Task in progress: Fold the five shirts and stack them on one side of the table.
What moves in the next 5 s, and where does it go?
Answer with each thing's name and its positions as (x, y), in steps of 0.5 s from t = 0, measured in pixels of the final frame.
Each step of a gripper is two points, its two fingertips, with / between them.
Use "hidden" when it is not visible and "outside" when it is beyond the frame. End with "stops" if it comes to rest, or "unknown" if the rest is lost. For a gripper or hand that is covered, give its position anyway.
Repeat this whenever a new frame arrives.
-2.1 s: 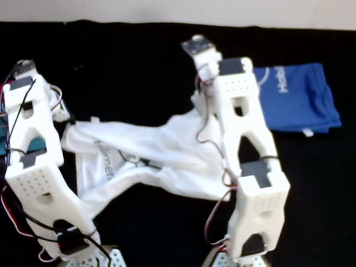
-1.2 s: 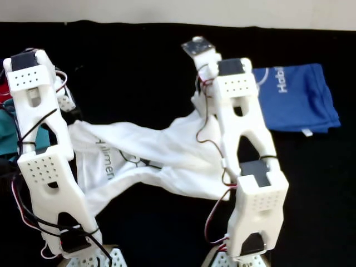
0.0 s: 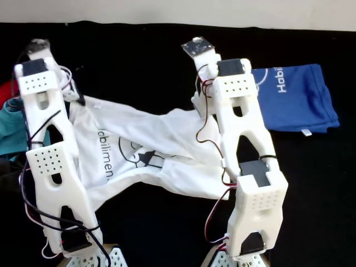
white printed T-shirt: (151, 152) (154, 147) (155, 147) (155, 147) (156, 144) (149, 130) (149, 120) (159, 115) (167, 110) (169, 102) (174, 103)
left gripper: (81, 106)/(85, 105) (78, 100)/(82, 98) (97, 104)/(100, 103) (95, 106)/(99, 105) (86, 104)/(90, 103) (59, 82)/(64, 81) (33, 82)/(38, 80) (14, 87)/(18, 86) (0, 92)/(3, 91) (0, 91)/(3, 90) (0, 96)/(3, 94)
right gripper: (211, 113)/(215, 112) (216, 97)/(220, 96) (216, 96)/(220, 95) (216, 96)/(220, 95) (216, 92)/(220, 91) (222, 65)/(226, 64) (247, 43)/(253, 42) (271, 37)/(279, 38) (290, 29)/(300, 32) (294, 15)/(303, 17) (305, 9)/(314, 11)

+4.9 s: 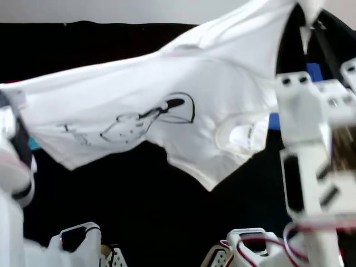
white printed T-shirt: (170, 96) (190, 131) (192, 120) (188, 145) (159, 123) (154, 122) (153, 133) (154, 147) (155, 156) (157, 160) (159, 163)
left gripper: (0, 91)/(3, 90) (0, 114)/(2, 113) (0, 117)/(2, 115) (3, 133)/(5, 131) (21, 93)/(26, 91) (48, 80)/(53, 78) (66, 89)/(70, 88) (66, 107)/(70, 106) (63, 128)/(67, 127) (64, 155)/(68, 154) (70, 177)/(74, 176)
right gripper: (297, 4)/(306, 6) (337, 32)/(345, 34) (342, 52)/(352, 55) (339, 77)/(341, 83) (264, 17)/(275, 18) (228, 30)/(235, 30) (215, 56)/(219, 56) (216, 88)/(220, 87) (219, 115)/(223, 115) (227, 147)/(231, 147) (230, 174)/(234, 173)

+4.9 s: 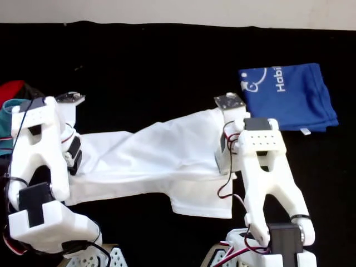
white printed T-shirt: (159, 162) (161, 163) (162, 164) (158, 165) (157, 165) (156, 161) (153, 157) stops
left gripper: (70, 176)/(73, 175) (74, 184)/(78, 183) (78, 192)/(83, 192) (63, 175)/(71, 173) (60, 159)/(68, 156) (63, 145)/(69, 143) (53, 142)/(60, 140) (49, 147)/(58, 145) (66, 178)/(75, 179) (56, 179)/(65, 180) (77, 176)/(87, 175)
right gripper: (229, 174)/(234, 174) (232, 174)/(237, 173) (234, 173)/(240, 172) (231, 167)/(241, 166) (221, 153)/(231, 151) (212, 132)/(221, 131) (217, 116)/(227, 115) (216, 102)/(229, 101) (211, 130)/(224, 127) (213, 123)/(227, 121) (210, 140)/(224, 136)

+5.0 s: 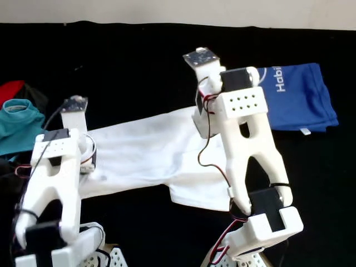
left gripper: (77, 176)/(87, 175) (61, 183)/(69, 183) (68, 190)/(74, 191) (75, 200)/(80, 201) (72, 198)/(78, 198) (62, 187)/(69, 186) (58, 170)/(65, 168) (56, 153)/(64, 151) (51, 141)/(60, 139) (66, 171)/(73, 171) (70, 181)/(76, 182)
right gripper: (210, 140)/(224, 136) (210, 141)/(223, 137) (210, 141)/(223, 137) (210, 141)/(223, 137) (210, 141)/(223, 137) (210, 141)/(223, 137) (210, 141)/(223, 137) (209, 146)/(223, 142) (209, 156)/(222, 151) (207, 166)/(218, 161) (200, 166)/(210, 161)

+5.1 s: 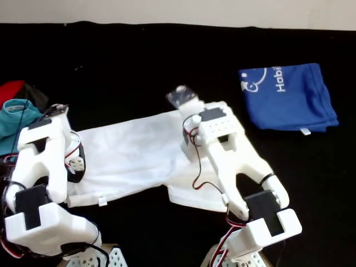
white printed T-shirt: (150, 156) (151, 157) (151, 157) (151, 157) (150, 157) (149, 157) (146, 158) (142, 158) (141, 156) (140, 153) (139, 152)
left gripper: (70, 181)/(76, 182) (70, 181)/(76, 182) (70, 181)/(76, 182) (69, 181)/(75, 182) (68, 179)/(74, 180) (67, 178)/(73, 179) (60, 174)/(66, 174) (50, 168)/(56, 168) (47, 164)/(53, 164) (46, 160)/(52, 160) (44, 157)/(51, 157)
right gripper: (199, 165)/(208, 160) (200, 172)/(209, 167) (194, 179)/(203, 173) (186, 181)/(196, 175) (192, 178)/(201, 172) (197, 175)/(206, 170) (204, 174)/(213, 169) (211, 175)/(220, 170) (207, 177)/(216, 172) (200, 180)/(209, 174) (180, 194)/(189, 186)

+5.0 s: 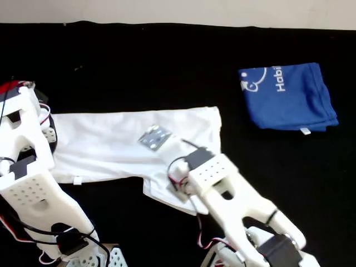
white printed T-shirt: (139, 152) (139, 152) (137, 152) (134, 152) (132, 152) (134, 152) (141, 149) (152, 144) (142, 143) (139, 143) (139, 143)
dark grey shirt: (19, 139) (19, 139) (19, 139) (18, 138) (14, 134) (6, 124) (2, 120) stops
left gripper: (44, 157)/(51, 157) (38, 156)/(47, 155) (47, 162)/(54, 161) (19, 157)/(27, 156) (2, 155)/(11, 152) outside outside (71, 145)/(78, 144) (56, 145)/(63, 144) (57, 162)/(64, 163) (60, 169)/(66, 169)
right gripper: (180, 194)/(189, 186) (170, 197)/(178, 189) (170, 197)/(178, 189) (171, 196)/(179, 188) (178, 188)/(186, 181) (193, 168)/(200, 164) (203, 153)/(210, 150) (209, 141)/(216, 139) (197, 172)/(205, 166) (176, 198)/(185, 190) (167, 200)/(174, 193)

